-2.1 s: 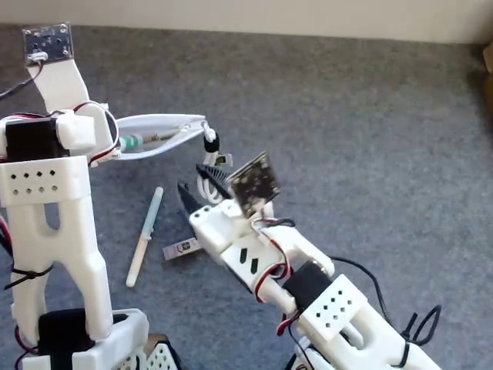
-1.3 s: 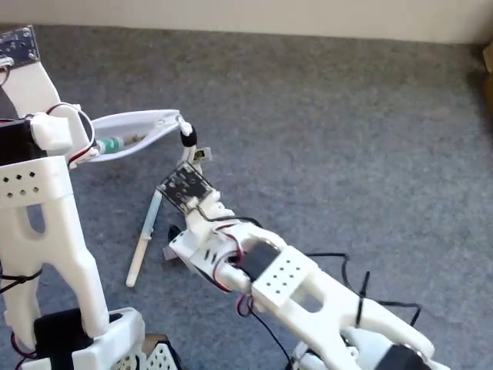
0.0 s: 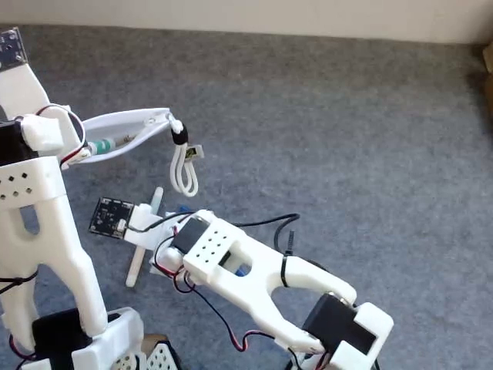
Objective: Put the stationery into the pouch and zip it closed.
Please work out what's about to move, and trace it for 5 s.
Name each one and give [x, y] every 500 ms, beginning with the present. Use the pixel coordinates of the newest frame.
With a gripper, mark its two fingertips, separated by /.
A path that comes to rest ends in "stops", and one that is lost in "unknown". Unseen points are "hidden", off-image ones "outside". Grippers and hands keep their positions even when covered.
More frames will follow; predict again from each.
white mesh zipper pouch: [123, 137] [125, 140] [125, 140] [125, 140] [125, 140] [125, 140] [130, 139] [142, 138] [153, 139] [163, 141] [165, 142]
small white eraser: hidden hidden hidden hidden hidden hidden hidden [174, 209] [174, 191] [174, 162] [167, 132]
left gripper: [78, 156]/[82, 153] [79, 159]/[83, 156] [79, 159]/[83, 156] [79, 159]/[83, 156] [79, 159]/[83, 156] [79, 159]/[83, 156] [84, 158]/[88, 154] [96, 155]/[100, 151] [106, 154]/[110, 151] [115, 155]/[118, 153] [116, 157]/[120, 155]
right gripper: [185, 260]/[193, 237] [186, 261]/[190, 239] [185, 258]/[189, 240] [185, 256]/[188, 241] [185, 256]/[188, 241] [185, 256]/[188, 241] [180, 246]/[186, 232] [168, 223]/[180, 211] [163, 195]/[179, 184] [162, 163]/[182, 154] [154, 133]/[178, 125]

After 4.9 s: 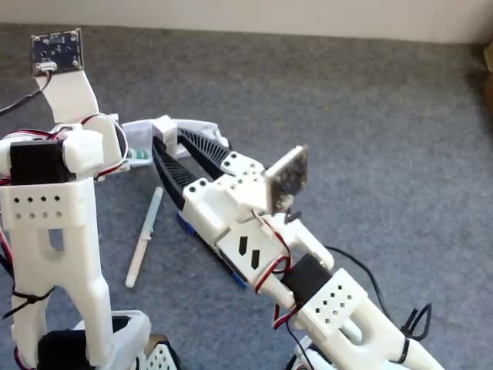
white mesh zipper pouch: [166, 143] [165, 142] [166, 140] [167, 140] [166, 141] [165, 144] [159, 143] [144, 138] [130, 133] stops
small white eraser: [166, 136] [168, 113] [166, 117] hidden hidden hidden [160, 155] hidden hidden hidden hidden
left gripper: [116, 157]/[120, 155] [116, 157]/[120, 155] [117, 157]/[121, 155] [119, 157]/[123, 155] [118, 157]/[122, 155] [116, 158]/[120, 155] [111, 158]/[115, 155] [96, 158]/[100, 155] [79, 158]/[83, 155] stops
right gripper: [154, 138]/[177, 129] [156, 113]/[180, 106] [156, 116]/[177, 111] [160, 119]/[177, 107] [161, 133]/[178, 121] [166, 157]/[182, 144] [172, 175]/[188, 161] [175, 201]/[191, 186] [174, 226]/[192, 211] [179, 235]/[197, 220] [185, 239]/[203, 224]

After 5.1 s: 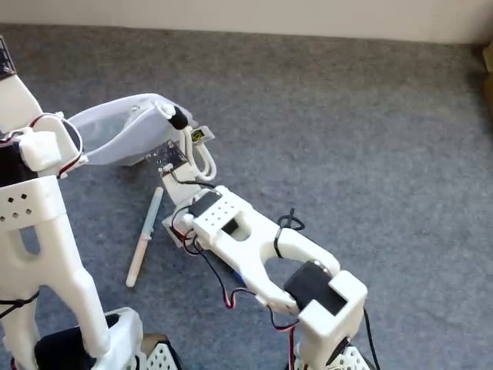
white mesh zipper pouch: [127, 131] [126, 131] [127, 132] [126, 131] [126, 131] [127, 131] [130, 132] [138, 134] [144, 137] stops
blue marker: [213, 247] hidden [211, 254] [217, 262] [219, 261] [211, 257] [199, 242] [182, 226] [169, 215] [173, 207] [188, 188]
left gripper: [75, 158]/[79, 155] [75, 159]/[79, 156] [75, 159]/[79, 156] [75, 159]/[79, 156] [75, 159]/[79, 156] [75, 159]/[79, 156] [79, 158]/[82, 155] [90, 157]/[94, 154] [98, 158]/[102, 155] stops
right gripper: [186, 240]/[204, 225] [189, 238]/[205, 224] [190, 235]/[200, 227] [193, 239]/[203, 231] [189, 238]/[199, 230] [177, 231]/[189, 222] [167, 217]/[181, 207] [159, 201]/[175, 191] [153, 184]/[172, 177] [160, 177]/[180, 170] [184, 167]/[210, 158]

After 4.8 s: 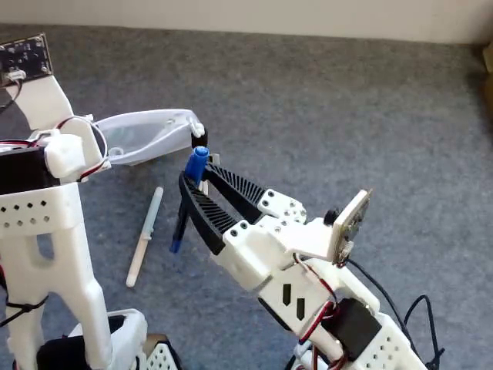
white mesh zipper pouch: [145, 137] [145, 138] [145, 137] [144, 136] [145, 138] [149, 141] [155, 139] [160, 136] [160, 150] [122, 124] [109, 124]
blue marker: [187, 200] [188, 169] [167, 148] [158, 126] [159, 115] [160, 121] [158, 134] [156, 147] [153, 161] [108, 126] hidden
left gripper: [99, 158]/[102, 155] [99, 159]/[102, 155] [99, 159]/[102, 156] [99, 159]/[102, 156] [99, 159]/[102, 156] [102, 159]/[106, 156] [107, 159]/[111, 156] [112, 160]/[116, 156] [111, 161]/[115, 158] [74, 162]/[78, 158] [62, 163]/[65, 160]
right gripper: [182, 173]/[206, 165] [187, 157]/[217, 147] [161, 138]/[190, 126] [148, 112]/[176, 101] [148, 100]/[176, 91] [149, 110]/[171, 102] [149, 124]/[175, 107] [148, 137]/[180, 109] [149, 173]/[180, 137] [136, 234]/[162, 197] [136, 238]/[163, 204]

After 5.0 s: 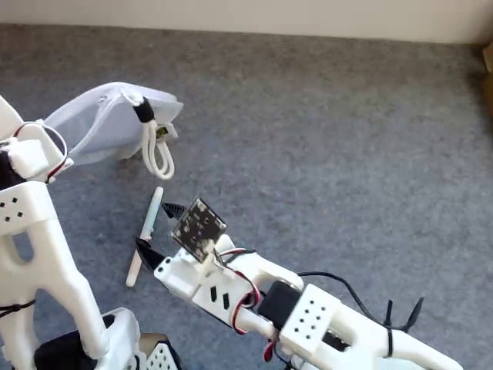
white mesh zipper pouch: [109, 124] [107, 124] [105, 123] [104, 123] [103, 122] [104, 123] [105, 123] [107, 125] [116, 125] [137, 129] [154, 137]
blue marker: hidden hidden hidden hidden hidden hidden hidden hidden [96, 145] [117, 146] [135, 150]
pastel blue and pink pen: [145, 237] [145, 237] [145, 237] [146, 237] [158, 240] [192, 252] [226, 264] [233, 262] [223, 244] [208, 224] [184, 189]
left gripper: [62, 163]/[65, 160] [59, 164]/[63, 160] [58, 164]/[62, 160] [58, 164]/[62, 160] [58, 164]/[62, 160] [58, 164]/[62, 160] [58, 164]/[62, 160] [60, 163]/[64, 160] [72, 159]/[75, 156] [94, 155]/[98, 152] [110, 156]/[114, 153]
right gripper: [136, 238]/[163, 204] [138, 241]/[166, 215] [141, 242]/[171, 224] [148, 233]/[176, 222] [158, 220]/[176, 214] [181, 230]/[195, 224] [203, 240]/[213, 234] [205, 240]/[214, 232] [199, 224]/[211, 216] [188, 204]/[201, 196] [173, 174]/[189, 166]

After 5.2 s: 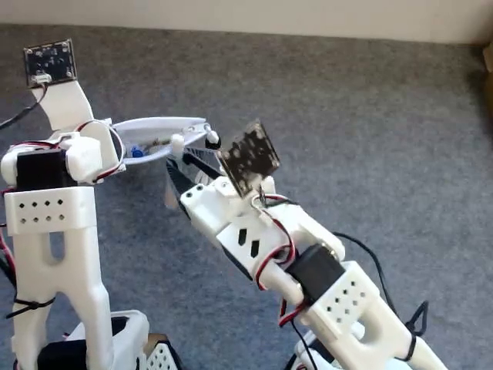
white mesh zipper pouch: [157, 140] [159, 143] [159, 145] stops
blue marker: [138, 152] [136, 155] [139, 156] stops
pastel blue and pink pen: [174, 172] [153, 133] [180, 109] [171, 129] [161, 150] stops
right gripper: [168, 159]/[184, 153] [149, 122]/[170, 116] [181, 94]/[204, 91] [183, 106]/[215, 93] [184, 119]/[226, 95] [207, 128]/[250, 104] [215, 152]/[258, 130] [220, 178]/[257, 159] [219, 181]/[255, 162] [213, 177]/[246, 158] [208, 160]/[243, 144]

